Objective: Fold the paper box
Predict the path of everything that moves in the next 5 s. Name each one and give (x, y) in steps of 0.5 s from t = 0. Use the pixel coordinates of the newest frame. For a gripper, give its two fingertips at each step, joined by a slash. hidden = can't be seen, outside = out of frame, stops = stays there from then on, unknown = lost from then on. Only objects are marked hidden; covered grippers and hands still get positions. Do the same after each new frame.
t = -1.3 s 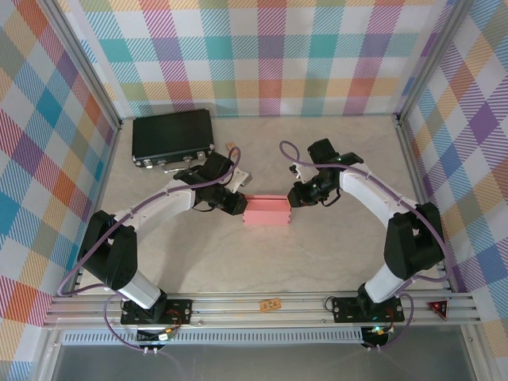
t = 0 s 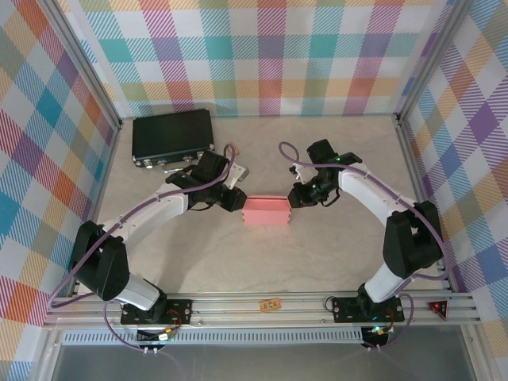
robot's left gripper: (239, 198)/(244, 201) (240, 204)/(242, 205) (239, 204)/(243, 206) (240, 190)/(248, 193) (245, 194)/(252, 196) (247, 196)/(254, 198) (247, 198)/(253, 201) (246, 199)/(254, 203) (240, 201)/(250, 206) (230, 207)/(244, 212) (235, 205)/(246, 208)

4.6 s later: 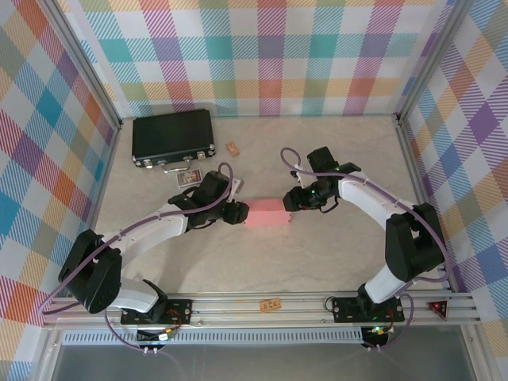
pink paper box: (266, 212) (268, 212) (270, 211) (269, 211) (269, 208) (269, 205) (269, 200) (270, 195) stops
robot's left gripper: (232, 206)/(245, 211) (236, 205)/(247, 208) (235, 202)/(248, 207) (213, 202)/(229, 207) (198, 210)/(217, 214) (196, 212)/(215, 217) (196, 214)/(215, 219) (195, 215)/(214, 219) (193, 214)/(213, 218) (169, 207)/(195, 209) (149, 202)/(179, 199)
robot's right gripper: (285, 209)/(295, 207) (288, 207)/(300, 204) (283, 211)/(293, 194) (279, 214)/(282, 195) (273, 218)/(274, 201) (270, 208)/(271, 197) (272, 196)/(273, 185) (271, 207)/(271, 188) (270, 218)/(273, 195) (300, 191)/(319, 176) (332, 190)/(357, 189)

